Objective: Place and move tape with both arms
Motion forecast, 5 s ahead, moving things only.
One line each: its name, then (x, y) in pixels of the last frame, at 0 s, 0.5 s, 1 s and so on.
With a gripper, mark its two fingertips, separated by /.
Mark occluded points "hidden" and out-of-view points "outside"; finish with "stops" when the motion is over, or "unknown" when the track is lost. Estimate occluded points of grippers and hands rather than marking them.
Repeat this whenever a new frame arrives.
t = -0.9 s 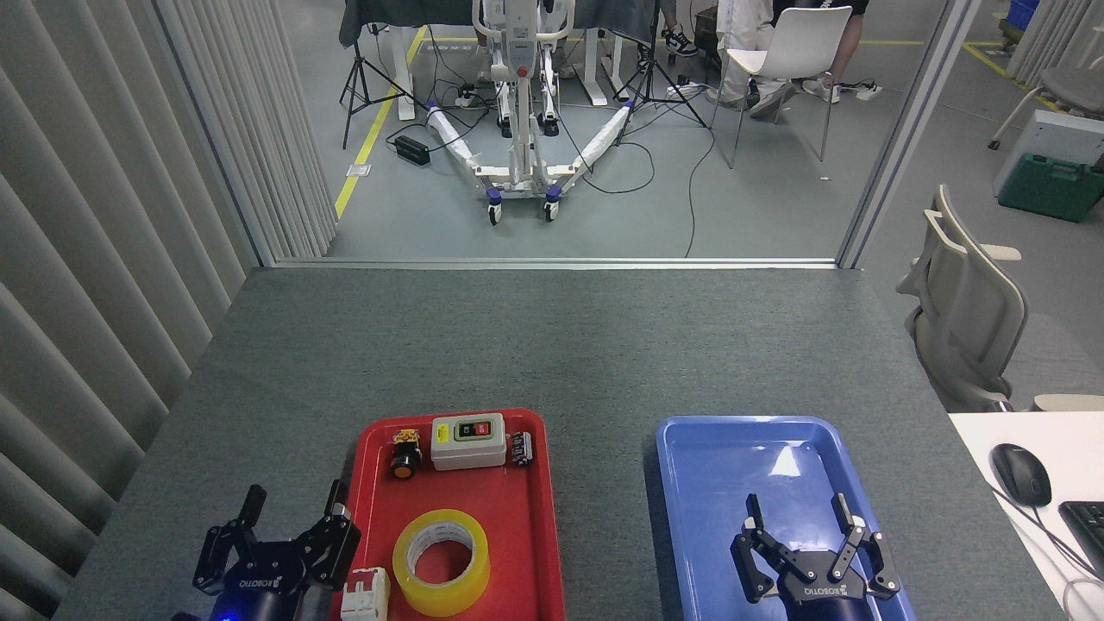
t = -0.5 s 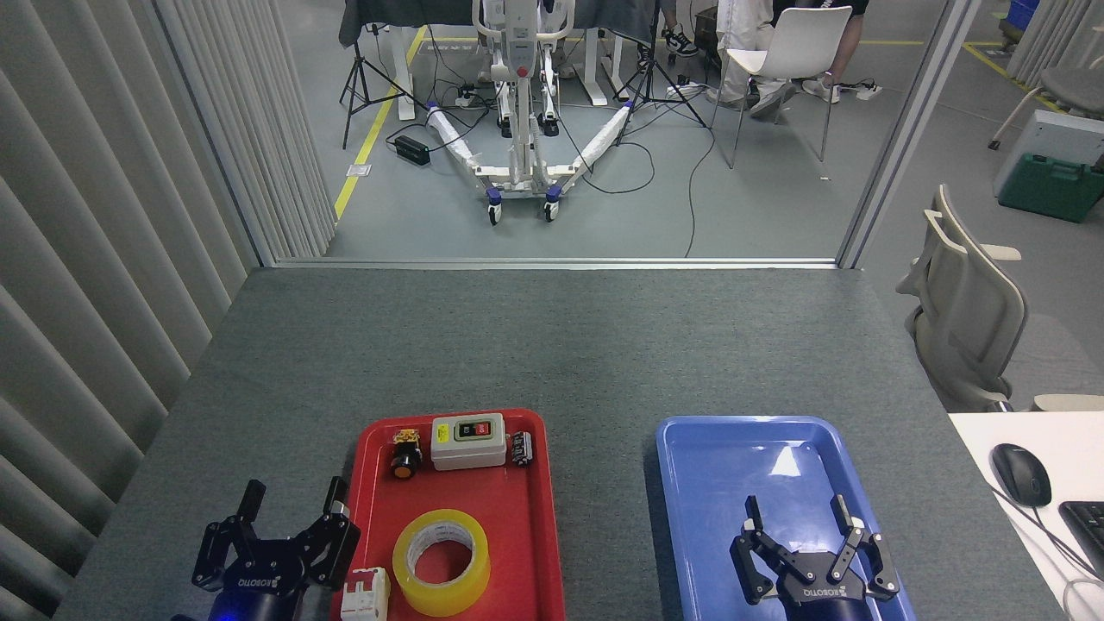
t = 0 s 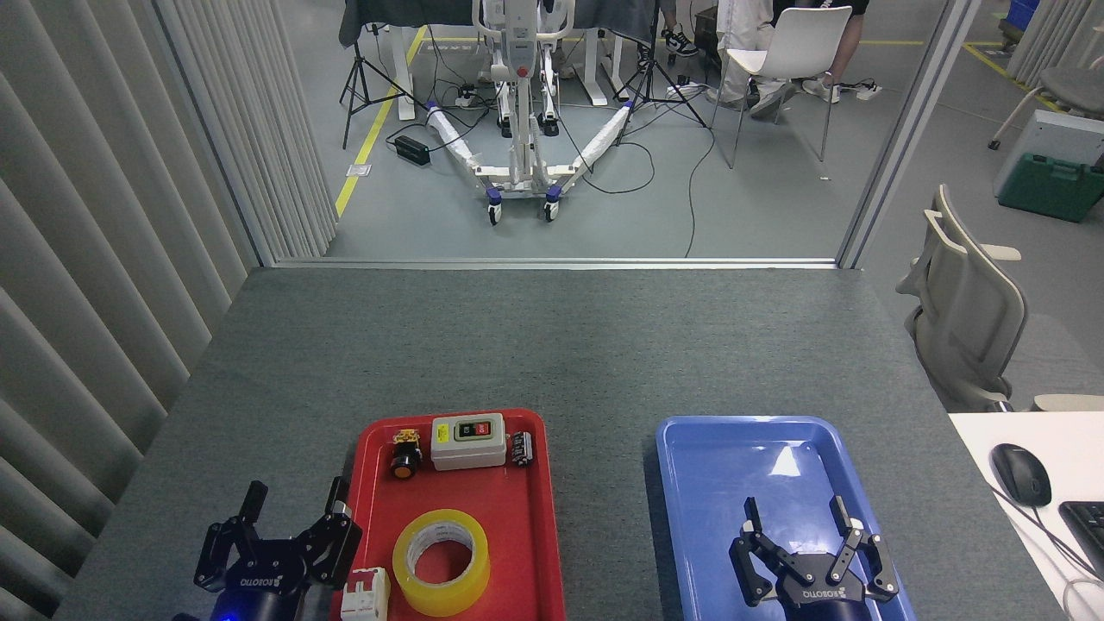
yellow tape roll: (442, 562) (442, 562) (442, 562) (442, 562) (442, 562) (442, 562) (447, 552) (581, 523) (659, 516) (676, 535) (677, 562)
robot's left gripper: (267, 477)/(342, 475) (291, 465)/(365, 467) (390, 441)/(454, 456) (362, 504)/(423, 524) (362, 514)/(423, 533) (388, 529)/(436, 543) (420, 538)/(420, 538) (562, 475)/(562, 475) (659, 482)/(659, 482) (674, 515)/(674, 515) (672, 545)/(672, 545)
robot's right gripper: (829, 497)/(750, 500) (830, 503)/(751, 506) (832, 502)/(753, 505) (831, 502)/(752, 505) (832, 502)/(753, 505) (832, 502)/(752, 505) (833, 504)/(753, 507) (827, 510)/(746, 518) (825, 555)/(765, 615) (752, 568)/outside (650, 615)/(650, 615)

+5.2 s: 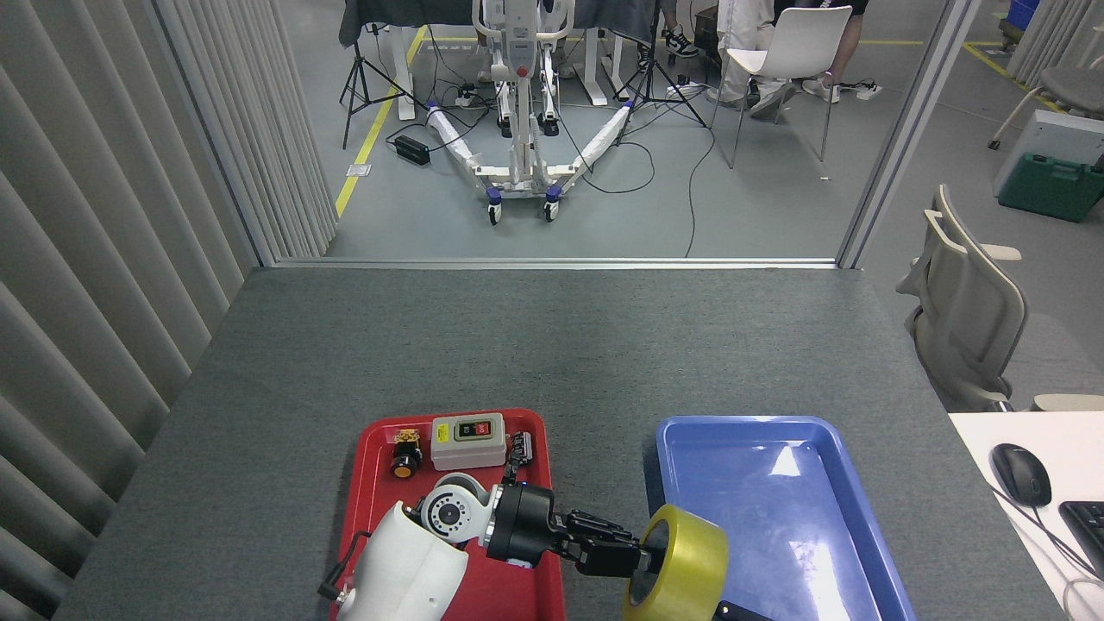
yellow tape roll: (676, 573) (788, 550) (838, 516) (827, 536) (809, 553) (776, 533) stops
robot's left gripper: (659, 545)/(673, 566) (591, 461)/(615, 453) (477, 456)/(538, 472) (402, 467)/(474, 468) (405, 431)/(479, 457) (390, 427)/(465, 447) (384, 435)/(457, 452) (383, 438)/(456, 455) (382, 441)/(455, 458) stops
robot's right gripper: (648, 617)/(648, 617) (747, 572)/(747, 572) (798, 521)/(798, 521) (783, 540)/(783, 540) (783, 556)/(747, 548) (857, 484)/(785, 470) (920, 478)/(833, 467) (886, 511)/(804, 505) (880, 511)/(799, 504) (852, 495)/(774, 491) (847, 495)/(770, 491)

